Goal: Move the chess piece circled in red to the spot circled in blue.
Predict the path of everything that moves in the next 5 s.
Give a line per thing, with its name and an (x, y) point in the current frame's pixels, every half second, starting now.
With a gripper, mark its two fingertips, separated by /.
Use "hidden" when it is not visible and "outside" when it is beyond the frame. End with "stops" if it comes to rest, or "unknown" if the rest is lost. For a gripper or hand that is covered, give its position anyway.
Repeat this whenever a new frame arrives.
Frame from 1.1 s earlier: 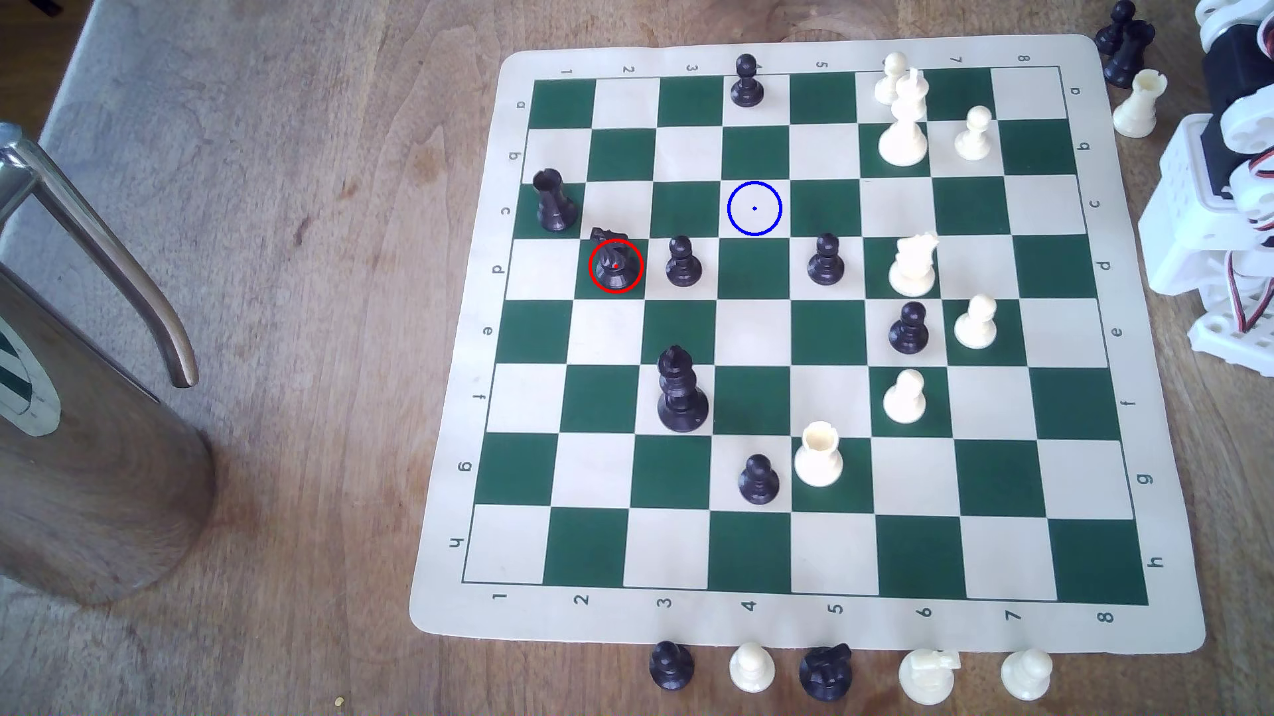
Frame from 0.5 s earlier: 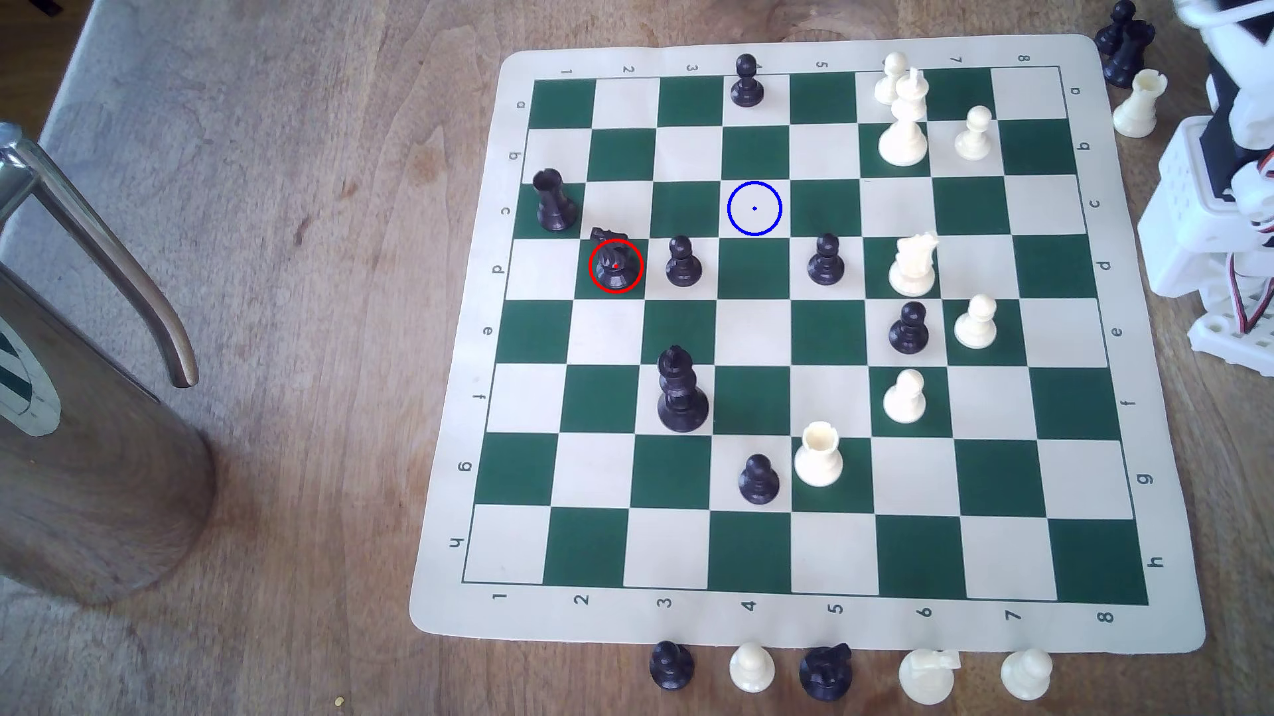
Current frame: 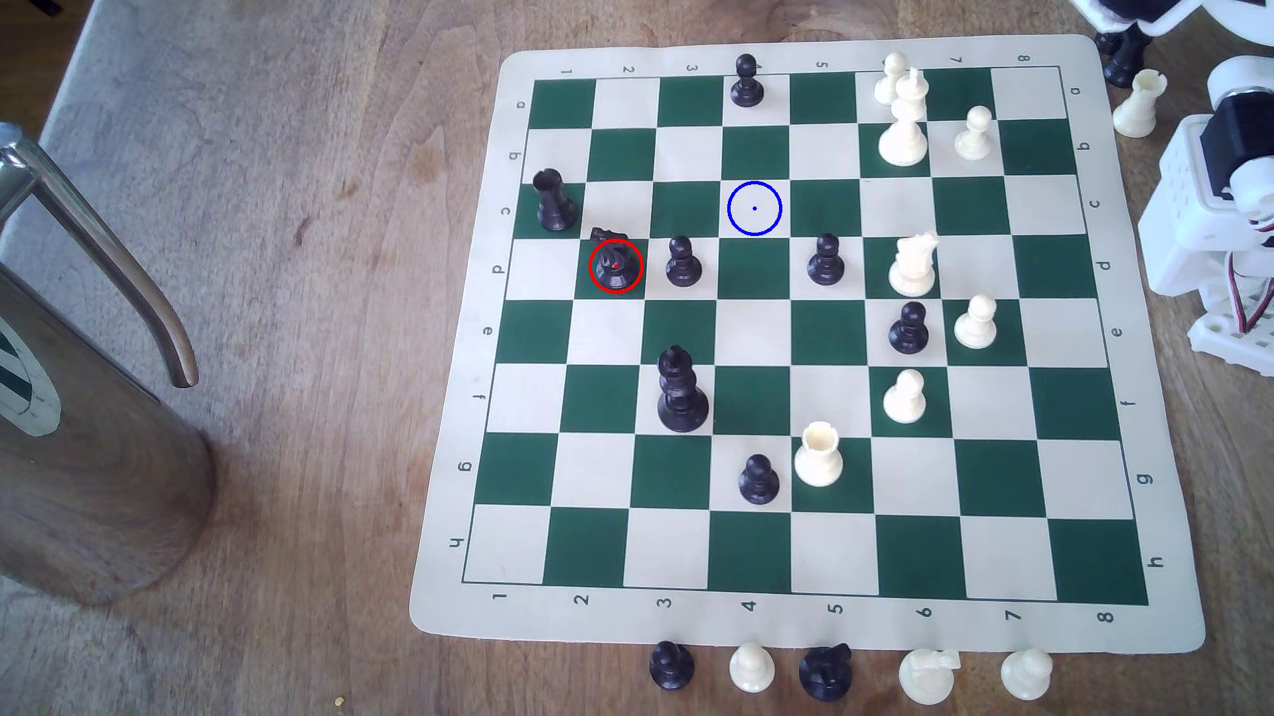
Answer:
black chess knight: (613, 259) (613, 259) (613, 259) (613, 259) (614, 259) (616, 260) (616, 260) (615, 259) (632, 212) (671, 146) (735, 140)
gripper: outside (824, 78)/(823, 71) (720, 129)/(723, 112) (648, 174)/(657, 147) (605, 233)/(616, 200) (597, 242)/(609, 210) (597, 256)/(607, 228) (606, 272)/(611, 259) (601, 257)/(602, 252) (658, 139)/(660, 134) (723, 139)/(726, 134)

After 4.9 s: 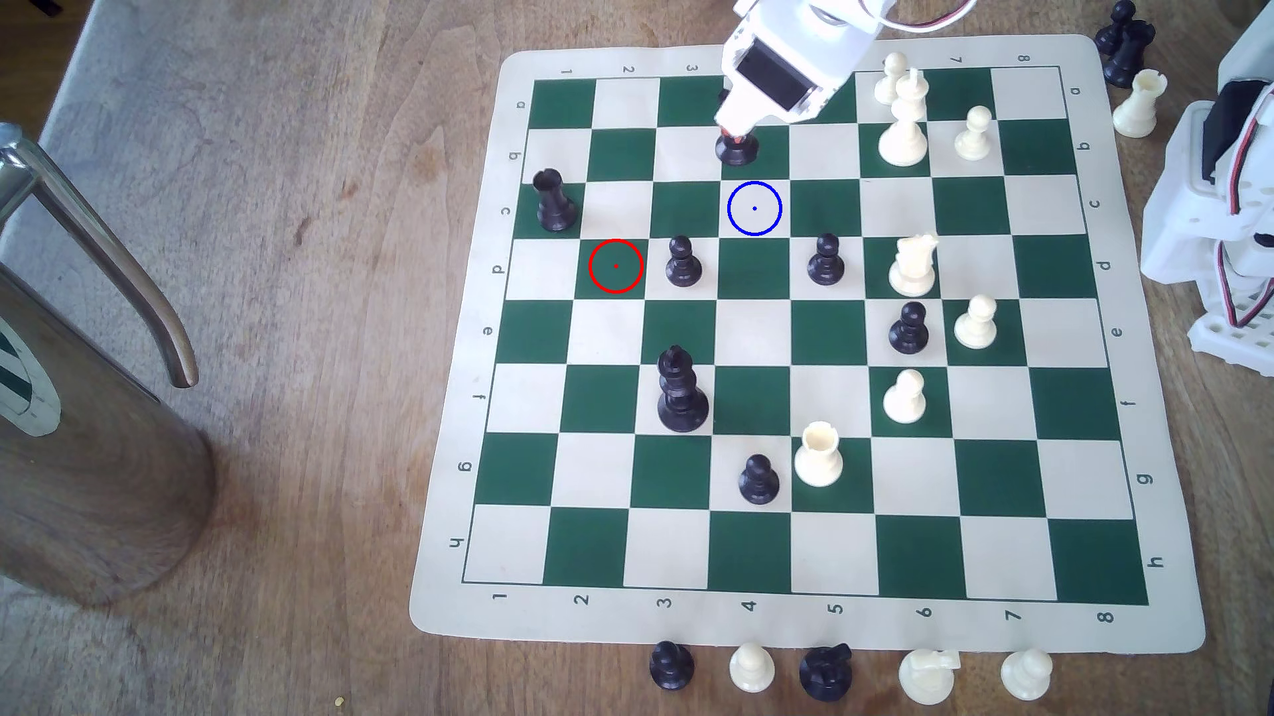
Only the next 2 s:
black chess knight: (735, 135) (736, 157) (748, 190) stops
gripper: (717, 138)/(720, 133) (719, 157)/(721, 152) (726, 193)/(728, 189) (727, 197)/(731, 189) (769, 208)/(787, 170)

